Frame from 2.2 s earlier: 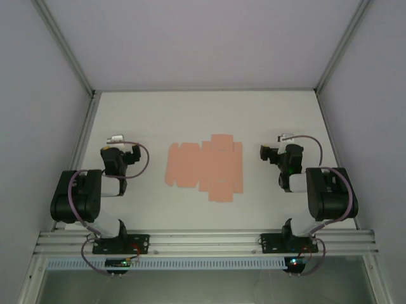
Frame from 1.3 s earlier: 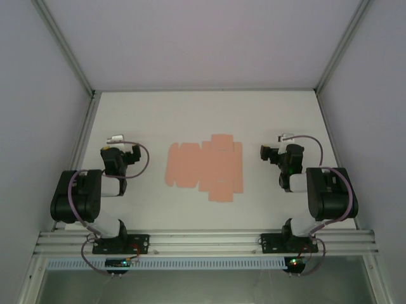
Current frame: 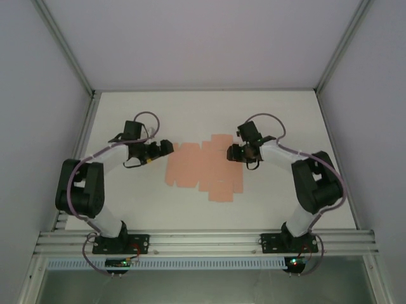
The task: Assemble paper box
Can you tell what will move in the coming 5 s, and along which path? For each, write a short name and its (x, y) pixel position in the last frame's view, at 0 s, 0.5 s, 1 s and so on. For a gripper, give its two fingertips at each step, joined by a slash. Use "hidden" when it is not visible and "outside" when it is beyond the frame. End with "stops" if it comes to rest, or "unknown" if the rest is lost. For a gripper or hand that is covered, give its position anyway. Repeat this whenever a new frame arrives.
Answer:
salmon pink paper box blank: (206, 167) (206, 165) (207, 159) (209, 152) (209, 148) (206, 121) (206, 113) (204, 121) (201, 134) (200, 145) (200, 156)
robot's left gripper: (156, 155)/(173, 148) (164, 161)/(179, 154) (174, 158)/(184, 150) (179, 148)/(185, 145) (184, 144)/(184, 144) (173, 121)/(173, 121) (171, 120)/(171, 120) (170, 123)/(170, 123) (172, 132)/(173, 132) (150, 160)/(167, 152) (165, 122)/(179, 117)
robot's right gripper: (229, 154)/(238, 155) (231, 159)/(238, 161) (233, 155)/(240, 157) (231, 153)/(238, 155) (233, 152)/(247, 154) (246, 128)/(256, 131) (243, 117)/(244, 117) (240, 119)/(240, 119) (233, 128)/(234, 128) (225, 137)/(225, 137) (211, 132)/(211, 132)

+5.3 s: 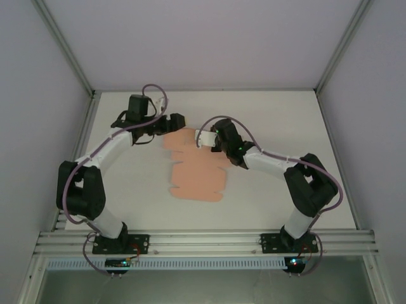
robot's left gripper: (176, 124)/(187, 121) (188, 128)/(195, 126) (193, 129)/(198, 126) (150, 141)/(166, 136) (149, 151)/(165, 146) (165, 147)/(180, 145) (181, 148)/(187, 149) (187, 147)/(187, 147) (187, 148)/(187, 148) (183, 154)/(186, 152) (184, 156)/(189, 154)
robot's right gripper: (210, 130)/(210, 130) (208, 129)/(208, 128) (210, 135)/(210, 135) (216, 124)/(217, 124) (216, 125)/(216, 125) (216, 126)/(216, 126) (210, 130)/(210, 129) (213, 129)/(213, 128) (212, 139)/(212, 139) (205, 145)/(205, 145) (207, 136)/(207, 136)

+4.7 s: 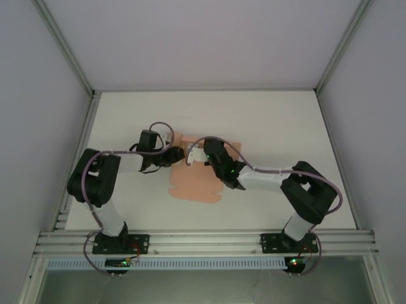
robot's left gripper: (182, 156)/(187, 154) (186, 154)/(189, 152) (185, 152)/(186, 151) (181, 156)/(184, 153) (153, 143)/(169, 138) (159, 131)/(173, 135) (175, 142)/(180, 146) (177, 145)/(177, 145) (178, 138)/(179, 138) (189, 146)/(192, 147) (167, 142)/(187, 148)

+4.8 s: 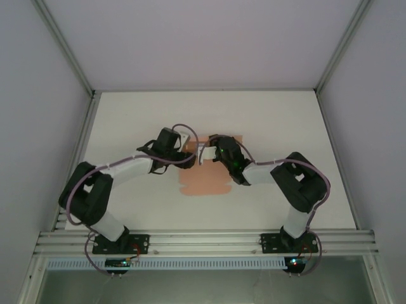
salmon pink paper box blank: (207, 163) (206, 157) (204, 149) (207, 149) (206, 151) (205, 156) (205, 155) (205, 153) (205, 152) (204, 150) (201, 150)
robot's left gripper: (179, 150)/(194, 155) (137, 134)/(158, 131) (143, 133)/(160, 128) (169, 139)/(182, 139) (179, 137)/(190, 141) (178, 146)/(188, 150) (181, 142)/(192, 147) (187, 140)/(191, 141) (186, 134)/(191, 135) (188, 131)/(189, 132) (187, 131)/(188, 132)
robot's right gripper: (209, 136)/(209, 136) (207, 126)/(207, 126) (206, 126)/(206, 125) (208, 124)/(208, 124) (207, 127)/(207, 126) (205, 134)/(205, 134) (205, 133)/(205, 133) (206, 133)/(206, 132) (206, 132)/(206, 131) (204, 136)/(206, 127) (221, 132)/(237, 117)

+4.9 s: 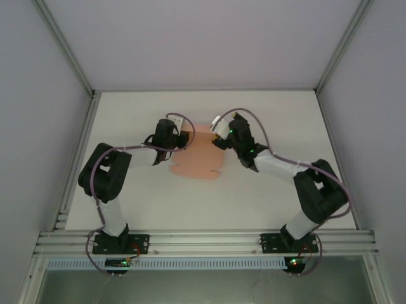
robot's left gripper: (187, 131)/(188, 131) (188, 139)/(189, 139) (185, 139)/(189, 139) (186, 135)/(186, 135) (183, 138)/(188, 138) (178, 138)/(187, 138) (183, 137)/(190, 137) (187, 129)/(187, 129) (182, 133)/(182, 133) (181, 135)/(181, 135) (178, 134)/(178, 134)
robot's right gripper: (216, 133)/(231, 116) (222, 140)/(225, 136) (221, 142)/(222, 140) (223, 141)/(223, 140) (222, 142)/(223, 141) (222, 144)/(223, 143) (222, 144)/(223, 143) (222, 145)/(227, 140) (233, 125)/(254, 118) (221, 123)/(241, 115) (216, 126)/(235, 117)

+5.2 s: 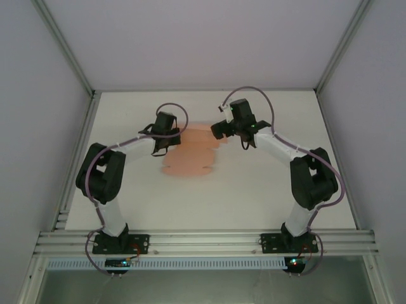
salmon pink paper box blank: (193, 146) (190, 149) (195, 149) (202, 152) (202, 154) (201, 156) (201, 151) (203, 147) stops
robot's left gripper: (176, 134)/(176, 134) (176, 134)/(176, 134) (178, 135)/(178, 135) (185, 140)/(185, 140) stops
robot's right gripper: (213, 127)/(232, 117) (210, 136)/(225, 122) (216, 126)/(233, 117) (221, 129)/(236, 121) (225, 119)/(242, 110) (213, 140)/(228, 130) (211, 129)/(229, 120) (212, 125)/(232, 117) (212, 124)/(233, 117) (231, 130)/(253, 125) (234, 153)/(255, 149)

